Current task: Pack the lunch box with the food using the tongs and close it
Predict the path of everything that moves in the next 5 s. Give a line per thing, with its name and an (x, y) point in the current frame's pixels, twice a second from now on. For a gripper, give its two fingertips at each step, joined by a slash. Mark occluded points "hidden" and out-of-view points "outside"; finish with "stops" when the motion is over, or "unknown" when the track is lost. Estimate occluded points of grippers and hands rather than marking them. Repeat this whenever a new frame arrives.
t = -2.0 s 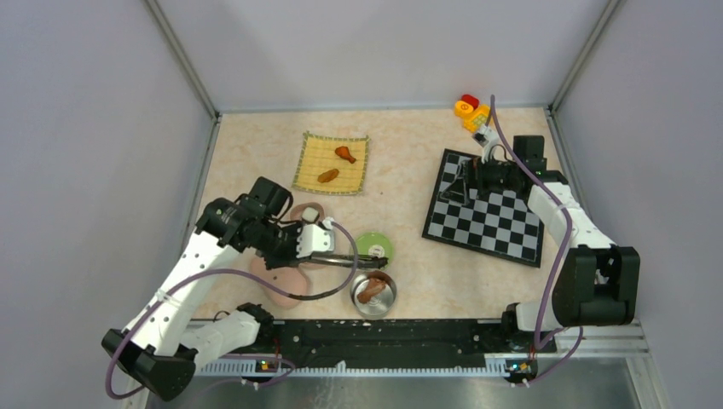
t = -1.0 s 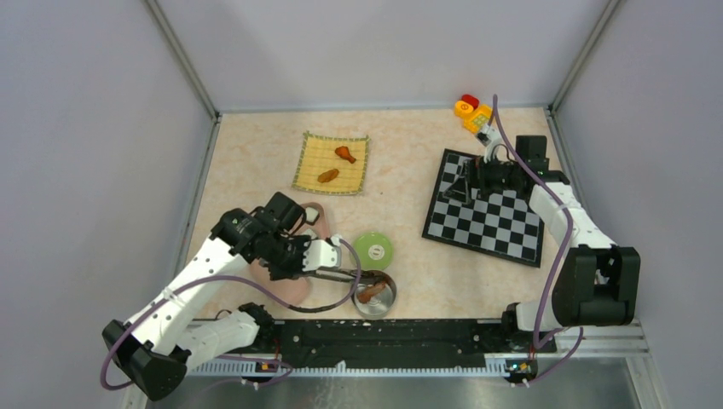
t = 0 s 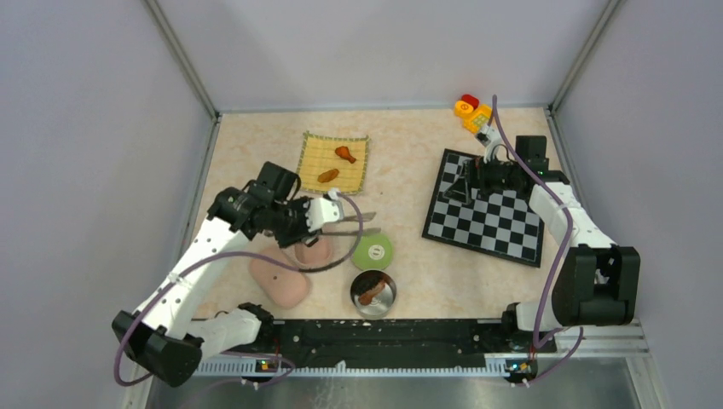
metal tongs: (336, 226) (305, 199) (289, 182) (293, 182) (293, 178) (296, 177) (318, 208) (331, 255) (335, 282) (332, 287) (338, 248)
orange fried food piece: (328, 175) (328, 175) (328, 175) (328, 175) (328, 171) (333, 168) (359, 204) (374, 257) (375, 293) (366, 304) (365, 305)
robot's left gripper: (301, 229)/(304, 241) (272, 189)/(279, 201) (271, 187)/(279, 198) (275, 192)/(280, 199) (276, 186)/(280, 191) (277, 182)/(281, 187) (287, 211)/(289, 219) (296, 249)/(296, 257) (300, 272)/(298, 280) (302, 273)/(299, 287) (309, 253)/(308, 266)

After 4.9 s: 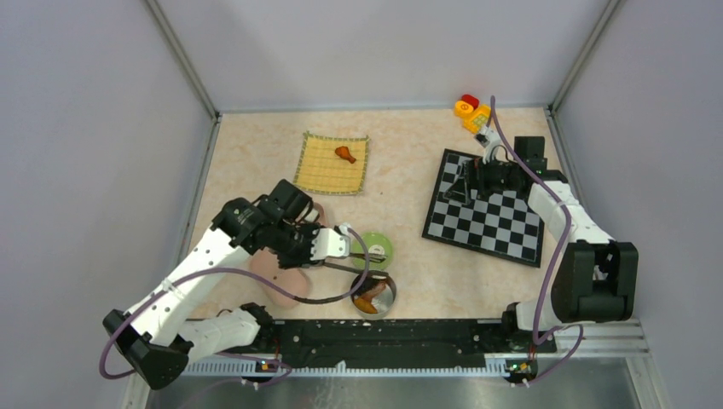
metal tongs: (342, 260) (313, 180) (298, 159) (312, 164) (320, 164) (315, 159) (314, 160) (317, 163) (316, 163) (315, 159) (329, 191)
toy chicken drumstick: (345, 154) (345, 154) (345, 154) (345, 154) (344, 154) (341, 152) (340, 151) (336, 149) (335, 149) (337, 143) (361, 178)
robot's left gripper: (309, 253)/(308, 266) (286, 180)/(292, 191) (282, 171)/(292, 178) (298, 182)/(308, 186) (309, 182)/(319, 186) (304, 174)/(314, 178) (302, 170)/(312, 174) (308, 177)/(318, 182) (304, 179)/(311, 184) (305, 174)/(311, 178) (304, 198)/(308, 203)

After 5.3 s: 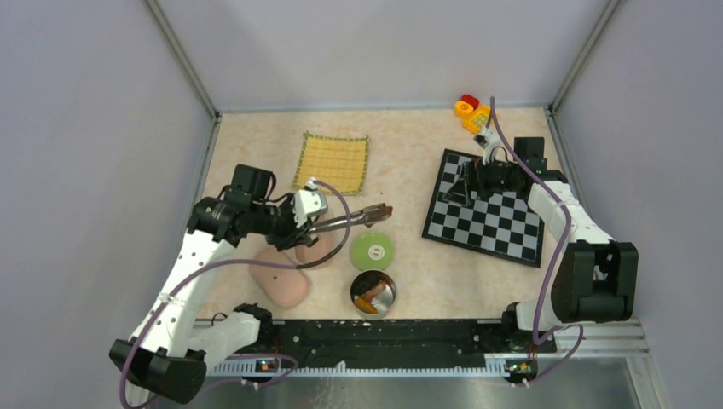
metal tongs: (341, 223) (343, 275) (342, 286) (341, 289) (327, 241) (309, 180) (303, 158) stops
toy chicken drumstick: (381, 214) (382, 277) (379, 294) (377, 301) stops
robot's left gripper: (309, 232)/(311, 240) (310, 279)/(310, 286) (303, 290)/(303, 297) (307, 286)/(306, 298) (315, 261)/(316, 272) (292, 191)/(297, 198) (284, 163)/(289, 175) (288, 161)/(290, 174) (286, 163)/(286, 181) (283, 149)/(285, 176) (261, 152)/(269, 182)

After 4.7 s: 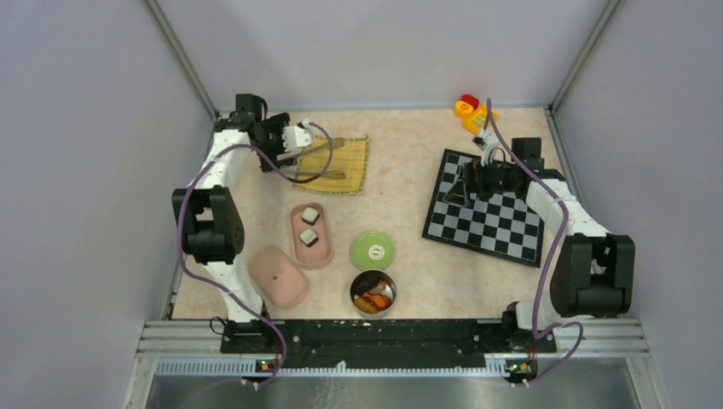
pink lunch box lid: (279, 277) (279, 277) (279, 277) (279, 277) (283, 274) (283, 269) (286, 262) (289, 257) stops
pink lunch box base: (311, 235) (311, 235) (311, 235) (311, 235) (314, 233) (321, 224) stops
black and white sushi piece: (308, 237) (308, 237) (308, 237) (308, 237) (312, 235) (320, 227) stops
robot's left gripper: (275, 137)/(280, 165) (257, 206)/(263, 236) (266, 246)/(268, 275) (265, 237)/(269, 248) (271, 246)/(272, 249) (269, 242)/(269, 242) (274, 230)/(274, 230) (277, 226)/(277, 226) stops
robot's right gripper: (444, 198)/(463, 190) (444, 196)/(462, 187) (444, 196)/(461, 187) (444, 196)/(461, 187) (444, 196)/(461, 187) (438, 199)/(454, 189) (411, 200)/(424, 188) (342, 218)/(347, 207) (310, 229)/(312, 221) (299, 238)/(300, 232) (290, 248)/(290, 245)

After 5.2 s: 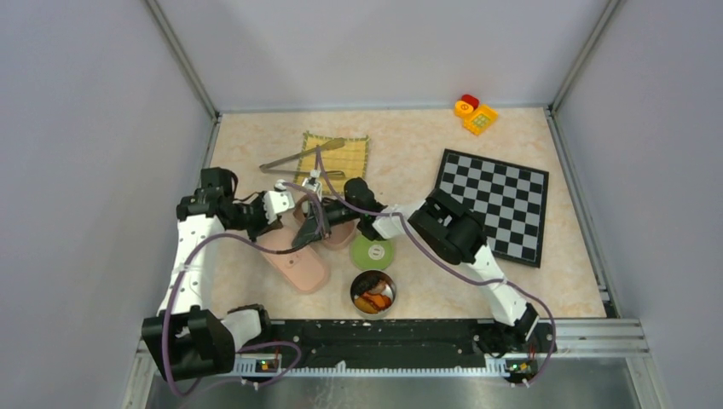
pink lunch box lid: (295, 259) (306, 228) (342, 210) (360, 200) (401, 176) (390, 202) (381, 207) (378, 207) (376, 208) (375, 212) (375, 223)
robot's left gripper: (283, 226)/(283, 226) (272, 166)/(289, 191) (301, 180)/(306, 191) (313, 185)/(318, 196) (302, 146)/(315, 161) (318, 165)/(328, 180) (347, 189)/(353, 203) (371, 189)/(379, 202) (382, 195)/(388, 205) (385, 205)/(388, 212) (385, 219)/(386, 226)
robot's right gripper: (291, 245)/(291, 244) (304, 203)/(303, 203) (348, 202)/(347, 201) (353, 176)/(353, 175) (411, 164)/(412, 162) (385, 215)/(385, 213) (376, 222)/(376, 222) (371, 225)/(370, 224) (369, 223)/(368, 223) (369, 225)/(368, 224) (372, 237)/(371, 236)

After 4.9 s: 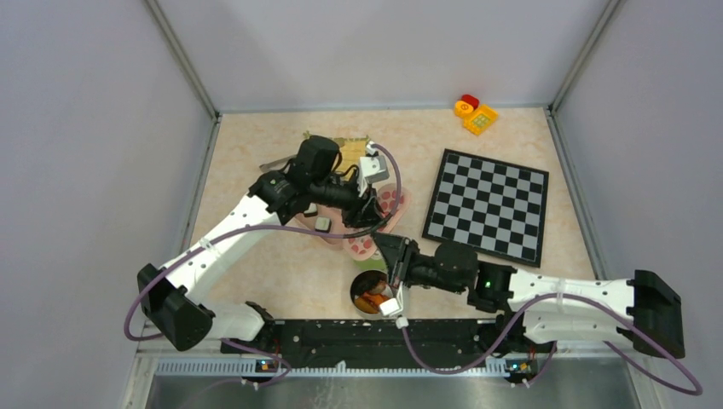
pink lunch box lid: (376, 221) (369, 229) (356, 222) (335, 212) (327, 218) (325, 216) (323, 215) (322, 214) (321, 210) (320, 213) (323, 220)
robot's left gripper: (385, 216)/(387, 224) (383, 226)/(383, 226) (363, 204)/(363, 204) (339, 193)/(339, 193) (332, 204)/(332, 204) (330, 204)/(330, 204) (327, 201)/(327, 201) (325, 203)/(325, 203) (325, 197)/(325, 197) (324, 201)/(324, 201) (326, 208)/(326, 208)
robot's right gripper: (372, 234)/(371, 234) (372, 242)/(372, 241) (387, 236)/(381, 222) (423, 222)/(426, 191) (440, 231)/(456, 199) (438, 232)/(458, 203) (438, 237)/(459, 210) (438, 238)/(459, 211) (438, 242)/(459, 215) stops

